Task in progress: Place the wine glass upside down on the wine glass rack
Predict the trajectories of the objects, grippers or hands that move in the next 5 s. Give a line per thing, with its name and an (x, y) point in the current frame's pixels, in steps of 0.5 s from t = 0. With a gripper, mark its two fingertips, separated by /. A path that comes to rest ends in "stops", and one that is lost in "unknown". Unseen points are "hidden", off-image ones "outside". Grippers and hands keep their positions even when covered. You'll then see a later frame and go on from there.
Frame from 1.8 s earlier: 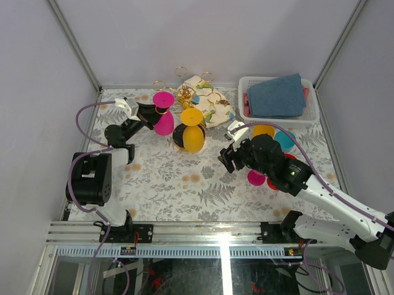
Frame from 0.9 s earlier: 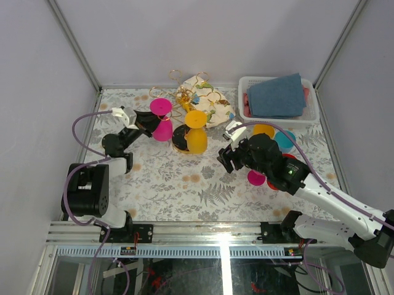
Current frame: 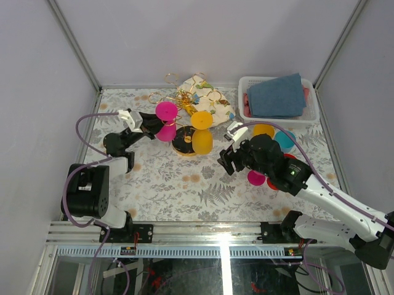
pink wine glass: (166, 122) (168, 124) (170, 126) (170, 129) (170, 131) (170, 132) (171, 132) (173, 135) stops
robot's left gripper: (170, 113)/(170, 114) (174, 112)/(174, 113) (175, 118)/(175, 118) (173, 121)/(173, 121) (170, 122)/(174, 129) (158, 119)/(173, 134) (138, 116)/(155, 119) (120, 126)/(133, 116) (115, 131)/(133, 118) (115, 133)/(135, 123) (117, 133)/(137, 124)
robot's right gripper: (217, 160)/(229, 148) (218, 160)/(230, 148) (218, 160)/(230, 148) (217, 161)/(229, 149) (217, 161)/(229, 149) (217, 160)/(229, 148) (220, 155)/(233, 142) (227, 146)/(247, 136) (239, 147)/(263, 142) (244, 146)/(267, 143) (245, 145)/(268, 143)

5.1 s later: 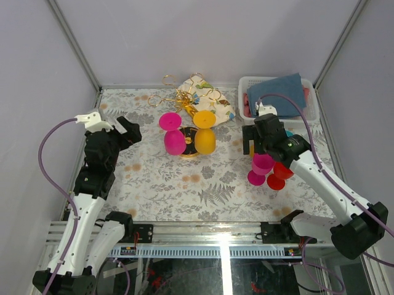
pink wine glass: (260, 167) (260, 167) (258, 168) (257, 168) (254, 153) (253, 132) (256, 116) (255, 116) (244, 122) (229, 132) (211, 159)
robot's left gripper: (118, 133)/(138, 124) (120, 134)/(140, 126) (121, 134)/(141, 126) (121, 134)/(141, 127) (118, 131)/(139, 124) (126, 113)/(147, 113) (199, 117)/(220, 128) (207, 106)/(225, 113) (219, 108)/(219, 108) (196, 119)/(196, 119) (189, 138)/(189, 138)
robot's right gripper: (247, 146)/(269, 144) (249, 157)/(271, 155) (246, 162)/(268, 161) (247, 167)/(267, 165) (243, 155)/(262, 152) (248, 131)/(267, 127) (252, 117)/(269, 113) (251, 120)/(265, 114) (246, 124)/(261, 117) (253, 135)/(272, 121) (245, 136)/(264, 117)

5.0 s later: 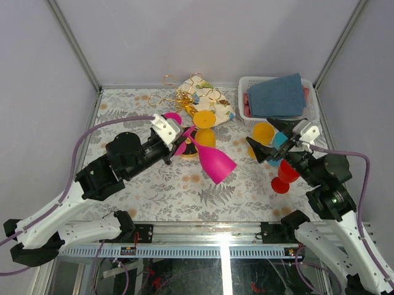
pink wine glass: (211, 157) (206, 182) (207, 190) (206, 195) (202, 194) (197, 193) (192, 181) (179, 160) (179, 156) (180, 158) (181, 159)
robot's left gripper: (188, 136)/(188, 136) (192, 155)/(192, 155) (196, 161)/(196, 161) (197, 166)/(197, 166) (198, 167)/(198, 167) (195, 160)/(197, 169) (173, 133)/(187, 150) (163, 133)/(180, 147) (180, 138)/(192, 150) (193, 143)/(198, 149) (196, 144)/(197, 145)
robot's right gripper: (246, 136)/(266, 118) (223, 151)/(228, 130) (207, 162)/(207, 144) (203, 166)/(202, 155) (200, 166)/(199, 160) (199, 165)/(199, 165) (203, 152)/(203, 152) (197, 134)/(197, 134) (198, 134)/(198, 134) (200, 135)/(200, 135) (200, 137)/(200, 137)

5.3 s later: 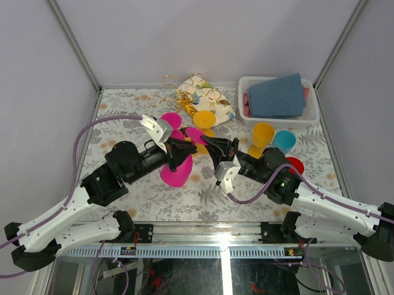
pink wine glass: (173, 135) (173, 135) (173, 135) (173, 135) (173, 135) (173, 134) (176, 134) (182, 135) (192, 137) (202, 139) (207, 140)
yellow wine glass: (204, 133) (204, 133) (204, 133) (204, 133) (204, 133) (205, 133) (207, 131) (212, 128) (217, 123) (221, 119) (222, 119)
pink wine glass: (181, 160) (168, 158) (154, 155) (143, 153) (142, 154) (142, 155) (143, 155) (144, 155) (143, 156) (146, 158) (156, 161)
robot's left gripper: (197, 145)/(198, 146) (185, 141)/(186, 142) (159, 132)/(160, 132) (146, 135)/(147, 136) (143, 138)/(144, 139) (147, 138)/(148, 139) (149, 138)/(150, 138) (150, 138)/(151, 139) (149, 139)/(150, 140) (149, 141)/(150, 142) (163, 149)/(164, 149)
robot's right gripper: (200, 138)/(200, 137) (201, 145)/(209, 129) (199, 121)/(215, 107) (174, 99)/(191, 91) (175, 94)/(192, 88) (179, 91)/(191, 88) (182, 90)/(188, 88) (182, 91)/(188, 89) (181, 94)/(185, 90) (183, 101)/(185, 96) (181, 103)/(184, 98)

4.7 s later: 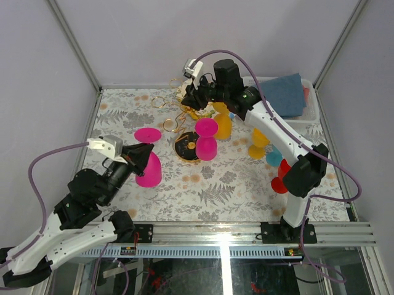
pink wine glass: (206, 140) (207, 140) (211, 141) (213, 141) (214, 142) (214, 142) (215, 142) (215, 142) (216, 142) stops
pink wine glass: (148, 159) (161, 163) (165, 159) (163, 148) (163, 141) (165, 138) (167, 136) (167, 134) (169, 135) (173, 139) (176, 144)
robot's left gripper: (154, 143)/(155, 144) (166, 148)/(167, 149) (172, 151)/(172, 151) (165, 139)/(166, 140) (166, 132)/(166, 133) (164, 130)/(165, 131) (170, 128)/(170, 129) (160, 127)/(160, 127) (177, 126)/(178, 127) (182, 128)/(183, 129) (182, 136)/(183, 137)
robot's right gripper: (182, 103)/(184, 97) (181, 104)/(184, 98) (182, 106)/(183, 101) (181, 110)/(182, 104) (181, 111)/(182, 105) stops

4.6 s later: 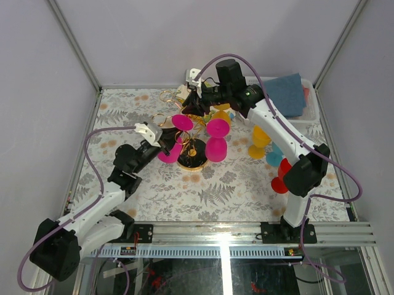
pink wine glass: (174, 140) (176, 144) (178, 148) (181, 151) (186, 150) stops
robot's left gripper: (183, 129)/(183, 129) (183, 136)/(183, 137) (185, 138)/(186, 139) (184, 138)/(185, 138) (188, 137)/(189, 138) (191, 138)/(192, 139) (194, 145)/(194, 146) (180, 138)/(190, 150) (155, 139)/(172, 147) (142, 138)/(161, 140) (135, 140)/(155, 139)
robot's right gripper: (182, 112)/(183, 107) (182, 114)/(182, 108) (182, 114)/(182, 108) (182, 113)/(182, 108) (182, 113)/(182, 108) (182, 114)/(182, 108) (182, 113)/(182, 107) (181, 112)/(182, 107) (182, 116)/(188, 99) (184, 109)/(197, 96) (176, 106)/(192, 98)

